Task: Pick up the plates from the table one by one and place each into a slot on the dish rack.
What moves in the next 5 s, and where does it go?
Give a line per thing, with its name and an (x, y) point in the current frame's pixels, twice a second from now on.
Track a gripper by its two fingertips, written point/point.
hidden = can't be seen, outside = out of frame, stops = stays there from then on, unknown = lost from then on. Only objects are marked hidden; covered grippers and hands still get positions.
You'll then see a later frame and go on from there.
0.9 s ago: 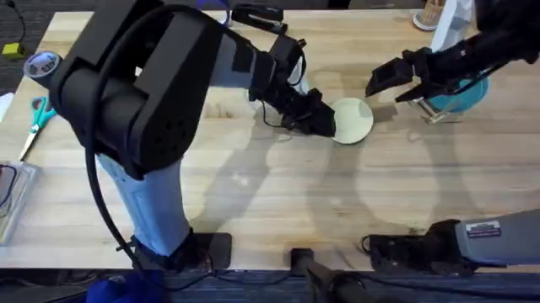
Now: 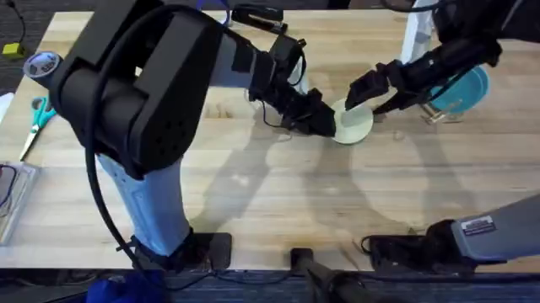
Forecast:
cream round plate: (350, 120) (350, 120) (350, 120) (349, 120) (347, 117) (347, 116) (347, 115) (367, 90) (436, 46) (520, 24) (524, 28)
robot's left gripper: (333, 132)/(333, 132) (333, 132)/(333, 132) (333, 132)/(333, 132) (333, 132)/(333, 132) (333, 132)/(333, 132) (333, 132)/(333, 132) (312, 115)/(312, 115) (282, 54)/(282, 54) (249, 43)/(288, 32) stops
robot's right gripper: (349, 107)/(374, 111) (344, 112)/(368, 117) (346, 112)/(365, 117) (348, 119)/(361, 122) (352, 117)/(357, 118) (354, 118)/(355, 118) (353, 117)/(353, 117) (372, 94)/(372, 94) (441, 36)/(441, 36) outside outside

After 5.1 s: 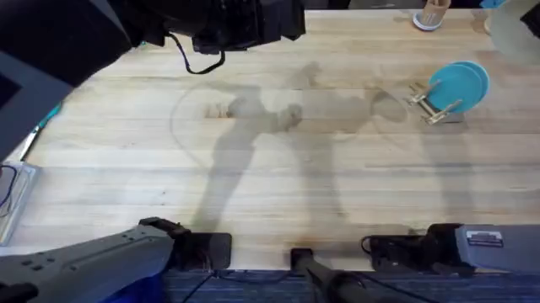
cream round plate: (521, 29) (514, 47) (504, 51) (494, 61) (474, 71) (465, 76) (460, 80) (454, 84) (448, 92) stops
robot's right gripper: outside (532, 42)/(532, 42) (518, 47)/(519, 47) (506, 57)/(506, 57) (484, 66)/(484, 66) (475, 70)/(475, 70) (465, 76)/(465, 76) (463, 80)/(464, 80) (461, 80)/(465, 77) (460, 78)/(466, 76) (461, 61)/(505, 37)

